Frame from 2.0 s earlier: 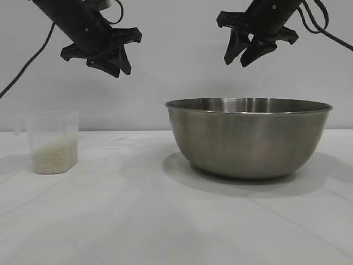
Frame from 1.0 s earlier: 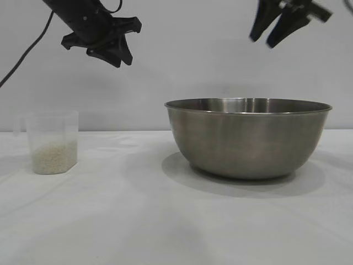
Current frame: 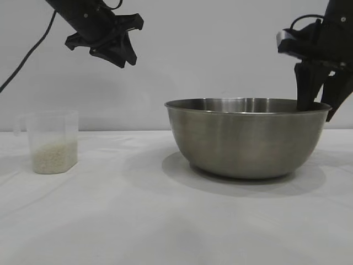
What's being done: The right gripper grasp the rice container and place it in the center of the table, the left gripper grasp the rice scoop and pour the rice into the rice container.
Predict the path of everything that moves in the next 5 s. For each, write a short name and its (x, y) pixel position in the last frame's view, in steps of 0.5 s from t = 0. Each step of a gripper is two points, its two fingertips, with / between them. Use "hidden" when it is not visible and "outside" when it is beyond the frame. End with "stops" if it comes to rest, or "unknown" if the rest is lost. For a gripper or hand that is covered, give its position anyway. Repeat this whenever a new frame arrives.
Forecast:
stainless steel bowl: (249, 137) (242, 138) (199, 142) stops
left gripper: (122, 67)/(134, 64) (122, 68)/(134, 65) (124, 69)/(135, 66) (124, 63)/(136, 60) (124, 57)/(136, 54) (126, 58)/(137, 54) (125, 56)/(137, 53) (124, 55)/(136, 52) (124, 53)/(135, 50) (121, 41)/(132, 38) (110, 27)/(122, 23)
right gripper: (303, 115)/(327, 120) (298, 122)/(309, 124) (255, 124)/(265, 126) (247, 64)/(276, 71) (305, 60)/(335, 57) outside outside outside outside outside outside

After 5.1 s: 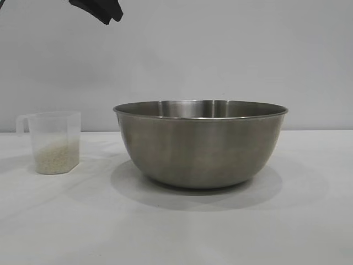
clear plastic measuring cup: (51, 142) (51, 142) (51, 142) (51, 142) (51, 142) (51, 142) (51, 142) (52, 142) (56, 142) (67, 133) (102, 67)
left gripper: (107, 23)/(119, 20) (97, 20)/(110, 18) (79, 18)/(92, 17) (52, 31)/(68, 30) (2, 56)/(19, 53) (0, 113)/(9, 108) (2, 145)/(3, 145) (13, 133)/(22, 133) (34, 130)/(40, 129) (51, 113)/(57, 112) (85, 42)/(97, 42)

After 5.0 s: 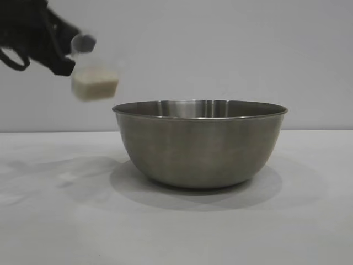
clear plastic measuring cup: (97, 67) (164, 70) (191, 94) (184, 80) (124, 67) (50, 102) (46, 142) (45, 148) stops
left gripper: (78, 42)/(90, 43) (170, 40)/(178, 36) (210, 67)/(222, 62) (196, 56)/(206, 50) (108, 50)/(115, 47) (26, 88)/(33, 88) (11, 141)/(21, 141) (0, 129)/(8, 129) outside outside outside

